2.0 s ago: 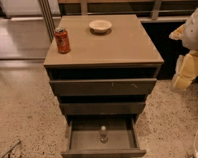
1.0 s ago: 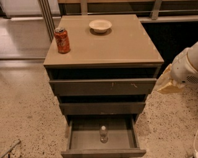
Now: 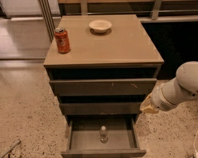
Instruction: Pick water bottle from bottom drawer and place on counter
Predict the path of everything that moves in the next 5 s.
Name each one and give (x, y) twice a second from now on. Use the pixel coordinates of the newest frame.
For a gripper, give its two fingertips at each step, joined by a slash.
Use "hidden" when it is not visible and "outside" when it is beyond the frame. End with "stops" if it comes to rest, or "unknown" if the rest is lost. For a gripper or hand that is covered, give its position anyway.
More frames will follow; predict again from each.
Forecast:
robot gripper: (140, 107)/(141, 110) (139, 116)/(140, 119) (135, 126)/(136, 130) (132, 131)/(133, 134) (129, 133)/(129, 135) (124, 132)/(124, 134) (117, 131)/(118, 133) (113, 130)/(114, 133) (113, 130)/(113, 133) (112, 130)/(112, 133) (110, 130)/(110, 133)

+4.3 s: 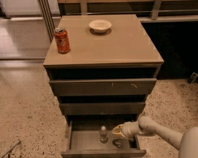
clear plastic water bottle: (104, 134) (104, 134) (104, 134) (104, 134) (104, 134) (104, 134) (104, 134) (104, 133) (104, 132) (106, 129) (107, 126)
robot gripper: (113, 130)/(113, 133) (111, 130)/(111, 133) (109, 128)/(109, 135) (108, 125)/(107, 137) (106, 123)/(105, 139) (104, 123)/(103, 139) (103, 124)/(102, 137) (103, 125)/(102, 135) (103, 124)/(102, 134) (105, 121)/(104, 131) (107, 118)/(105, 128)

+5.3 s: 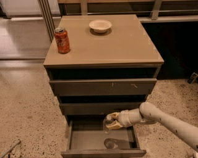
clear plastic water bottle: (108, 124) (108, 116) (108, 109) (109, 102) (108, 98) (107, 92) (106, 82) (106, 75) (108, 61) (109, 47) (110, 36)
robot gripper: (108, 116)/(106, 126) (108, 106)/(106, 118) (109, 97)/(106, 109) (109, 89)/(105, 102) (108, 84)/(104, 98) (107, 78)/(103, 92) (106, 66)/(101, 82) (106, 60)/(101, 75) (107, 47)/(102, 60) (108, 33)/(104, 45) (108, 22)/(104, 34)

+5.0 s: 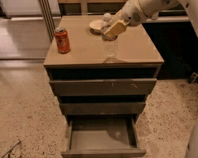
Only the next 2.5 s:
clear plastic water bottle: (110, 36) (110, 36) (112, 39) stops
robot gripper: (108, 22)/(104, 34) (109, 24)/(105, 33) (112, 27)/(107, 35) (112, 27)/(107, 35) (112, 27)/(107, 37) (113, 27)/(106, 38)

